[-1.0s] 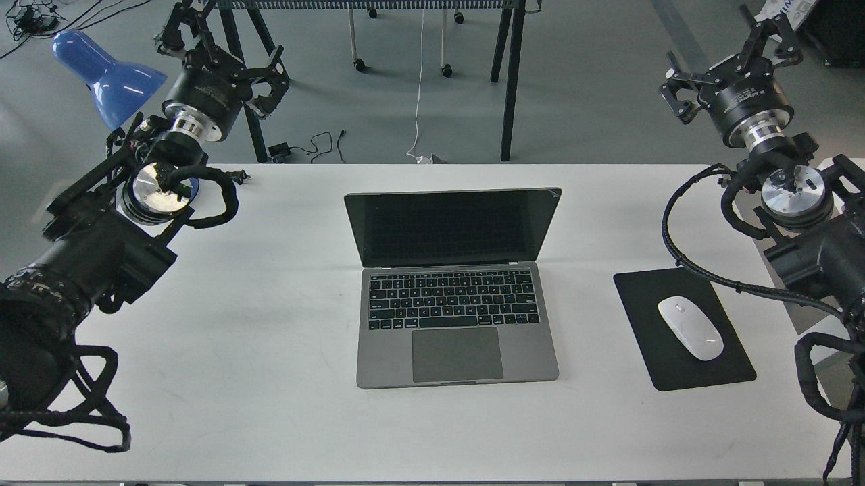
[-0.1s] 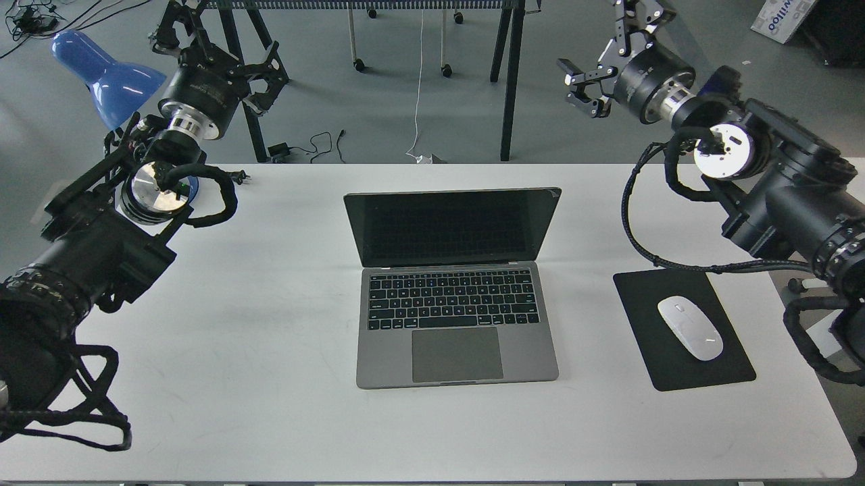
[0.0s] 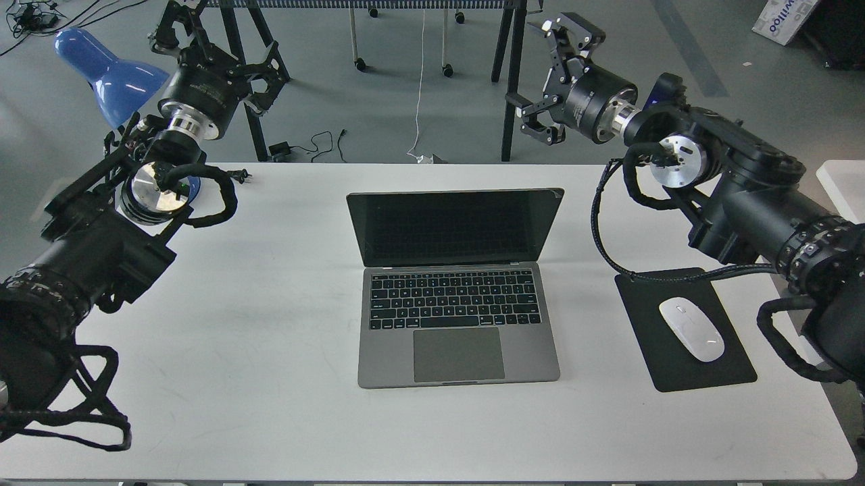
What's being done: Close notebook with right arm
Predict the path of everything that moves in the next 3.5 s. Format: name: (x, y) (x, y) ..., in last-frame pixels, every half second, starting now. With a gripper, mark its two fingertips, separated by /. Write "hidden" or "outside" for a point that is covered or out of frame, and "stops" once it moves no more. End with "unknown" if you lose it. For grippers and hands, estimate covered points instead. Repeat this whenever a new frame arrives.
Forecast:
gray laptop: (454, 288) (456, 304) (457, 319) stops
robot's right gripper: (531, 28)/(512, 93) (479, 101)/(478, 162) (498, 177)/(505, 231) (485, 239)/(500, 289) (490, 292)/(510, 338) (491, 301)/(511, 347) (523, 193)/(525, 247) (679, 6)/(623, 66)

